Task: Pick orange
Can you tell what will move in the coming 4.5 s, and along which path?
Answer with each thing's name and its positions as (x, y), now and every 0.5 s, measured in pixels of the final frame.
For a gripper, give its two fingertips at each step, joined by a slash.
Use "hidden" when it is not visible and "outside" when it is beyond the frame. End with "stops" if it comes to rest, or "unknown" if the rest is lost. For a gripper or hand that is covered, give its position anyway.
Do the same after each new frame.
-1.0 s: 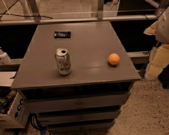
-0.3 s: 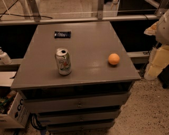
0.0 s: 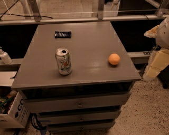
orange: (114, 59) (114, 59) (114, 59) (114, 59) (114, 59) (114, 59) (114, 58) (114, 58) (111, 53) (106, 47)
robot gripper: (146, 79)/(144, 35) (140, 76)/(141, 36) (130, 71)/(134, 37) (122, 71)/(127, 40) (115, 71)/(122, 43) (111, 71)/(117, 46) (110, 67)/(114, 49) (109, 63)/(112, 51) (106, 57)/(108, 47) (101, 51)/(103, 41)

